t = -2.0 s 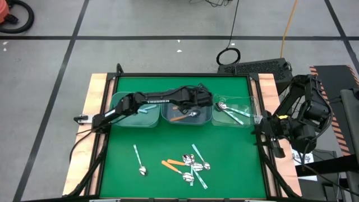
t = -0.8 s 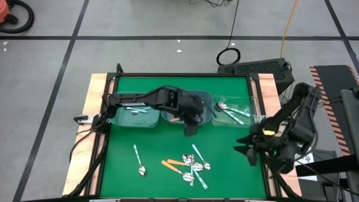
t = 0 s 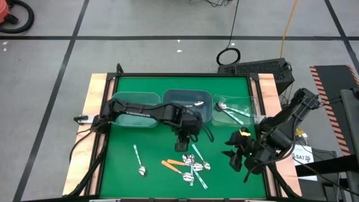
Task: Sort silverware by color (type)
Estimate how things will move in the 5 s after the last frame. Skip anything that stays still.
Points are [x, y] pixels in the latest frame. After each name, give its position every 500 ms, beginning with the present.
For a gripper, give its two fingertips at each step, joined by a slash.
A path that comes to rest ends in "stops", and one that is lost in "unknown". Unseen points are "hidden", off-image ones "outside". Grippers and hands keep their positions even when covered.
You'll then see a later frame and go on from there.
small teal-handled spoon: [201, 157] [201, 157] [201, 157] [201, 157] [201, 157] [201, 157] [200, 158] [200, 158] [204, 156] [213, 148] [209, 140]
robot's left gripper: [189, 135]/[188, 142] [188, 139]/[188, 146] [196, 148]/[196, 156] [202, 141]/[199, 148] [205, 145]/[201, 151] [202, 149]/[197, 155] [196, 151]/[191, 155] [195, 152]/[193, 154] [197, 152]/[196, 154] [204, 143]/[203, 145] [198, 140]/[198, 142]
robot's right gripper: [222, 152]/[225, 144] [228, 155]/[230, 146] [230, 157]/[232, 148] [231, 155]/[235, 148] [232, 156]/[236, 149] [234, 155]/[237, 148] [235, 157]/[239, 149] [235, 156]/[238, 148] [236, 154]/[239, 147] [237, 149]/[241, 142] [237, 140]/[241, 133]

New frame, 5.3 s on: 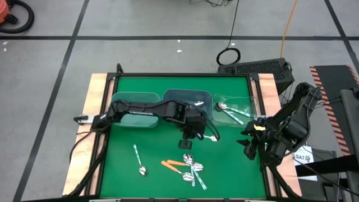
small teal-handled spoon: [205, 136] [193, 122] [181, 107] [146, 96] [134, 106] [131, 108] [128, 112] [131, 118] [134, 121] hidden hidden
robot's left gripper: [196, 134]/[195, 136] [185, 124]/[184, 126] [171, 108]/[171, 110] [142, 103]/[143, 104] [132, 115]/[134, 116] [129, 116]/[131, 116] [133, 119]/[135, 118] [136, 116]/[141, 113] [153, 105]/[159, 108] [161, 116]/[163, 123] [166, 128]/[166, 135]
robot's right gripper: [237, 140]/[241, 133] [236, 141]/[240, 134] [233, 142]/[237, 135] [232, 139]/[236, 132] [233, 135]/[237, 127] [235, 129]/[239, 121] [234, 128]/[238, 120] [234, 128]/[238, 121] [234, 127]/[238, 120] [230, 129]/[235, 122] [220, 148]/[224, 142]

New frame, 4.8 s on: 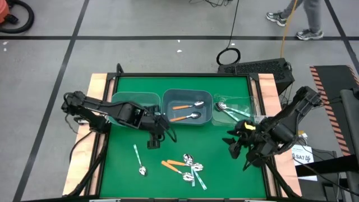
large spoon with teal patterned handle: [195, 172] [195, 172] [195, 172] [195, 172] [195, 172] [195, 170] [195, 168] [197, 167] [203, 163] [212, 143] [224, 119]
robot's left gripper: [164, 125]/[164, 132] [168, 132]/[167, 140] [170, 138]/[169, 145] [170, 144]/[169, 151] [171, 144]/[171, 151] [170, 146]/[171, 153] [170, 144]/[172, 150] [169, 146]/[171, 153] [170, 142]/[172, 149] [172, 136]/[174, 142] [173, 135]/[175, 141]
robot's right gripper: [222, 138]/[227, 132] [219, 159]/[223, 153] [209, 170]/[214, 164] [201, 177]/[205, 171] [196, 180]/[199, 173] [196, 179]/[199, 172] [200, 173]/[201, 171] [202, 173]/[202, 172] [209, 168]/[210, 166] [220, 149]/[221, 148] [229, 124]/[230, 123]

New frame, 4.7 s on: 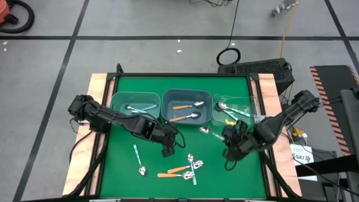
large spoon with teal patterned handle: [216, 135] [230, 109] [237, 100] [234, 107] [232, 111] [231, 112] [230, 112] [230, 113] [229, 114] stops
robot's left gripper: [172, 135]/[174, 141] [175, 134]/[178, 140] [177, 131]/[180, 137] [178, 132]/[181, 137] [177, 134]/[181, 139] [178, 131]/[181, 137] [177, 131]/[180, 137] [177, 130]/[181, 136] [177, 133]/[180, 138] [169, 142]/[172, 147] [166, 154]/[169, 160]
robot's right gripper: [223, 140]/[224, 139] [235, 115]/[236, 114] [245, 107]/[245, 106] [242, 112]/[242, 110] [241, 114]/[242, 113] [242, 114]/[242, 113] [241, 114]/[242, 112] [239, 113]/[240, 111] [239, 110]/[241, 105] [231, 104]/[235, 98] [232, 109]/[235, 103]

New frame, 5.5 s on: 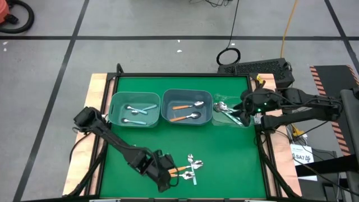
orange-handled spoon: [176, 175] [176, 175] [176, 175] [176, 175] [176, 175] [176, 175] [176, 175] [181, 172] [188, 166] [196, 154] [194, 137]
robot's left gripper: [169, 168]/[172, 178] [163, 174]/[164, 186] [164, 174]/[165, 186] [169, 171]/[170, 183] [176, 176]/[176, 186] [178, 174]/[178, 181] [179, 173]/[179, 177] [182, 171]/[182, 172] [190, 164]/[191, 166] [199, 154]/[199, 155] [198, 140]/[199, 142]
robot's right gripper: [230, 114]/[232, 109] [220, 119]/[221, 115] [210, 129]/[212, 124] [211, 131]/[212, 126] [213, 135]/[214, 130] [214, 136]/[215, 130] [214, 136]/[216, 130] [214, 135]/[215, 129] [213, 132]/[214, 127] [215, 125]/[215, 120] [219, 118]/[220, 114]

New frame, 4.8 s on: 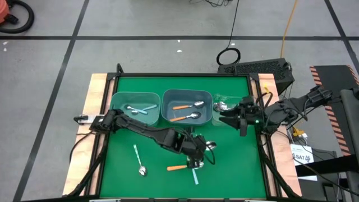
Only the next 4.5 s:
orange-handled spoon: [198, 148] [188, 121] [188, 101] [188, 104] [186, 110] stops
robot's left gripper: [200, 146]/[200, 148] [193, 125]/[194, 127] [191, 101]/[191, 102] [190, 104]/[190, 105] [189, 105]/[190, 108] [195, 109]/[197, 113] [199, 151]/[199, 156] [185, 171]/[185, 176] [185, 148]/[185, 153] [169, 138]/[170, 142]
robot's right gripper: [219, 118]/[220, 113] [220, 119]/[222, 114] [225, 117]/[227, 112] [226, 117]/[228, 111] [231, 112]/[233, 106] [227, 116]/[230, 111] [221, 133]/[224, 128] [222, 142]/[225, 137] [229, 145]/[232, 139] [232, 138]/[234, 132]

